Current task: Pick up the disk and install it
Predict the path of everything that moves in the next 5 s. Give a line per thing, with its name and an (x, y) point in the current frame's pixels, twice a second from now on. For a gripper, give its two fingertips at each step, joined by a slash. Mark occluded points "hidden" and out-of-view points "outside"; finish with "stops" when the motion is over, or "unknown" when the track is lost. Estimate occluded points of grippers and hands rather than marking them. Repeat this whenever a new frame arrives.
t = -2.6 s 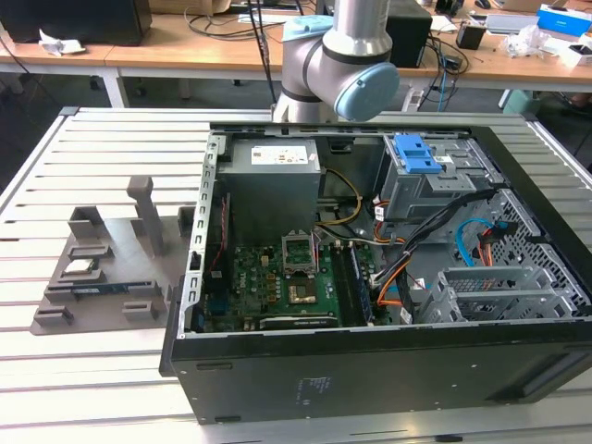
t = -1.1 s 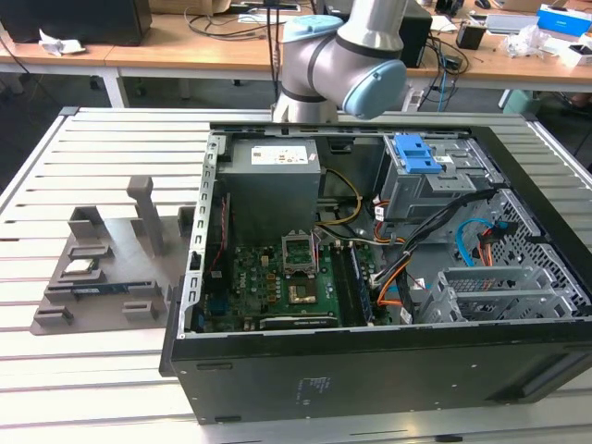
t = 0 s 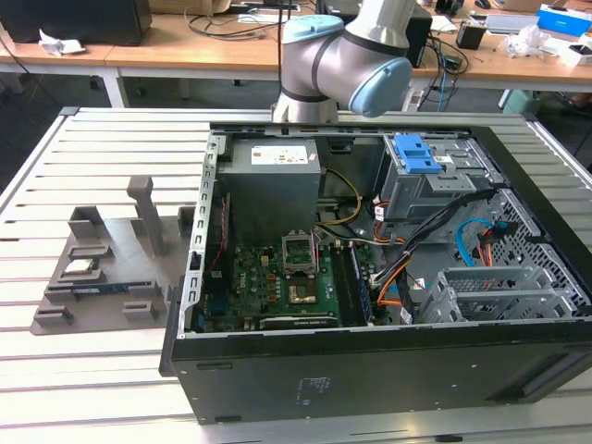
hard disk in blue caddy: hidden hidden hidden hidden (232, 2) (244, 8) (252, 16) (260, 23) (268, 31) (276, 40) (285, 49)
gripper: outside outside outside outside outside outside outside outside outside/(246, 0) (255, 7)/(256, 16) (264, 20)/(265, 29)

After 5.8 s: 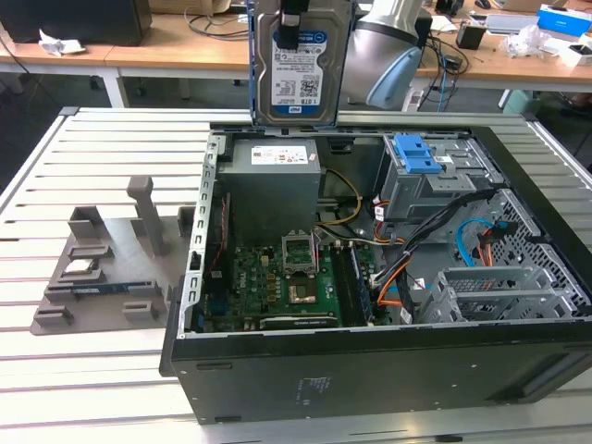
hard disk in blue caddy: (298, 64) (303, 70) (308, 77) (313, 83) (316, 90) (320, 98) (323, 108) (326, 119) (328, 127) (329, 134) (331, 142)
gripper: (276, 38)/(278, 48) (282, 46)/(284, 56) (288, 56)/(291, 66) (293, 65)/(295, 75) (296, 70)/(298, 80) (297, 78)/(300, 89) (299, 88)/(302, 100) (301, 98)/(304, 112) (302, 106)/(305, 120) (304, 114)/(307, 129) (305, 123)/(309, 139)

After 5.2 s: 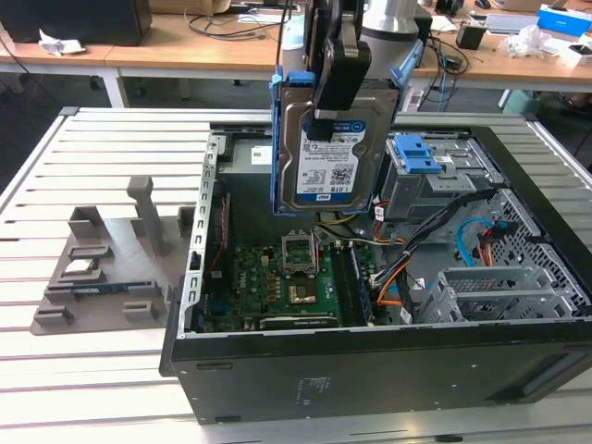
hard disk in blue caddy: (332, 145) (335, 155) (337, 164) (339, 172) (341, 182) (344, 194) (347, 203) (348, 208) (363, 209) (381, 209) (404, 209)
gripper: (306, 125)/(309, 142) (307, 133)/(311, 150) (308, 142)/(312, 160) (310, 150)/(314, 170) (311, 159)/(316, 180) (314, 173)/(318, 194) (315, 182)/(320, 205) (316, 186)/(321, 210) (324, 186)/(330, 210) (348, 186)/(355, 210) (370, 186)/(379, 209)

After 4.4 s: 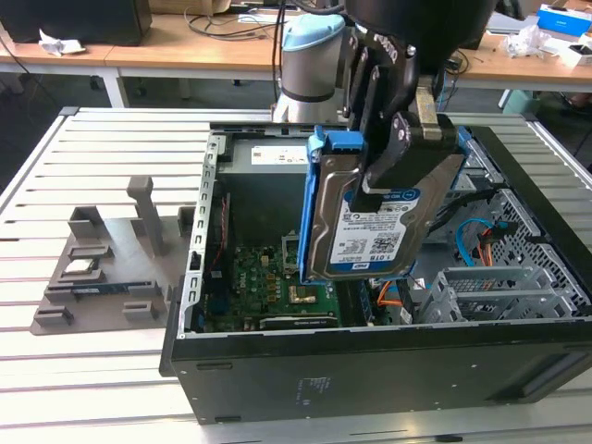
hard disk in blue caddy: (376, 209) (399, 209) (422, 209) (440, 209) (459, 209) (477, 208) (496, 208) (514, 208) (527, 208) (543, 208) (555, 208)
gripper: (343, 186)/(350, 210) (365, 186)/(374, 210) (389, 186)/(399, 209) (407, 186)/(418, 209) (432, 186)/(445, 209) (450, 186)/(464, 208) (470, 185)/(484, 208) (487, 185)/(503, 208) (502, 185)/(519, 208) (517, 185)/(534, 207) (530, 185)/(548, 207)

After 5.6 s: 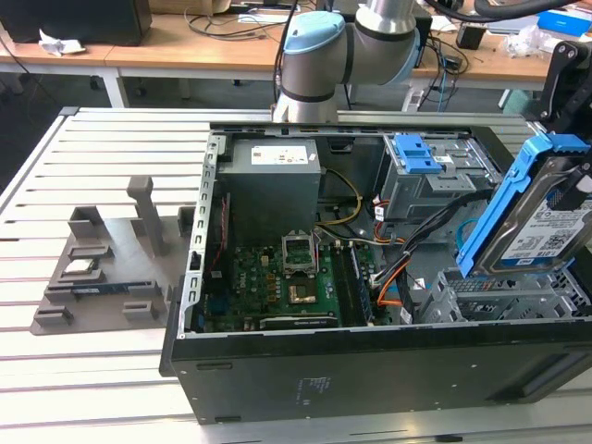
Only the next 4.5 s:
hard disk in blue caddy: (557, 208) (557, 208) (554, 210) (548, 214) (544, 219) (540, 224) (536, 230) (532, 235) (528, 241) (523, 248)
gripper: (531, 185)/(549, 207) (532, 185)/(550, 207) (527, 183)/(545, 206) (521, 191)/(538, 213) (517, 198)/(532, 221) (516, 203)/(531, 226) (512, 209)/(527, 231) (508, 215)/(522, 237) (504, 221)/(517, 243) (499, 227)/(513, 249)

